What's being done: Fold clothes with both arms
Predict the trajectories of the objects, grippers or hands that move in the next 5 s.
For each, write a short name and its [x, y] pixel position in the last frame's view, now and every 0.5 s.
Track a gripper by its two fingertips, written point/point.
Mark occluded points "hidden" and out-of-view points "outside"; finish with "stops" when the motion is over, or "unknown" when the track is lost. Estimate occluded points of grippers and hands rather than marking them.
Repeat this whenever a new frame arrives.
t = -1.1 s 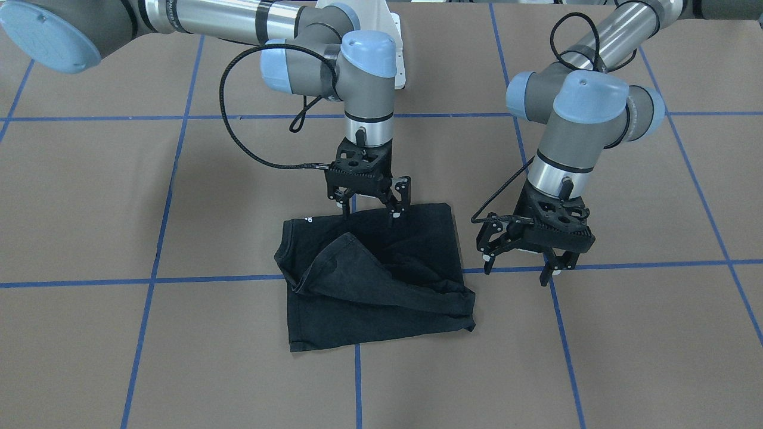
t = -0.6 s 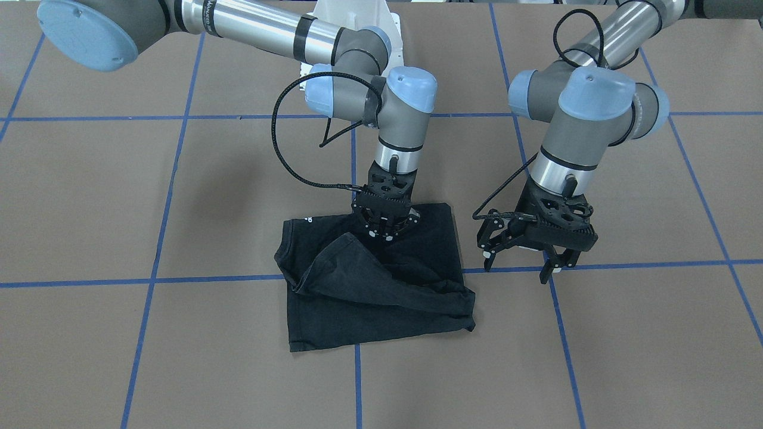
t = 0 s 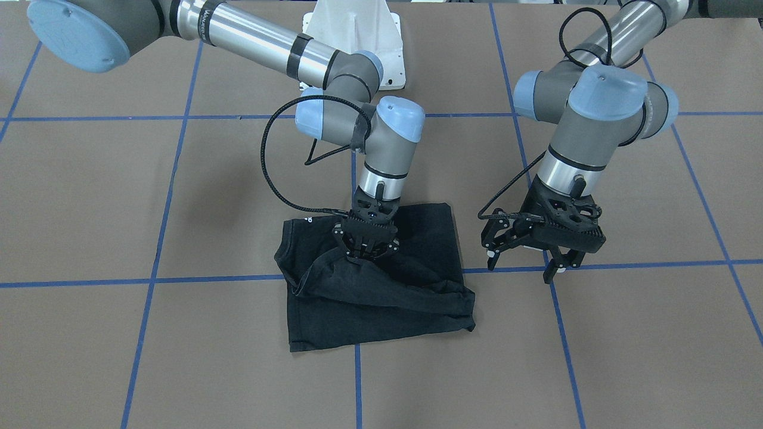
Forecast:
black garment: [374, 279] [355, 307] [347, 322] stops
robot's left gripper: [543, 280]/[492, 268] [548, 277]/[496, 264] [553, 271]/[502, 258] [557, 264]/[506, 251] [573, 252]/[519, 237] [645, 226]/[583, 210] [734, 207]/[669, 194] outside/[736, 184] outside outside outside
robot's right gripper: [357, 273]/[357, 273] [318, 344]/[318, 344] [313, 365]/[305, 364] [329, 361]/[306, 359] [281, 319]/[227, 314] [158, 262]/[96, 264] outside outside outside outside outside

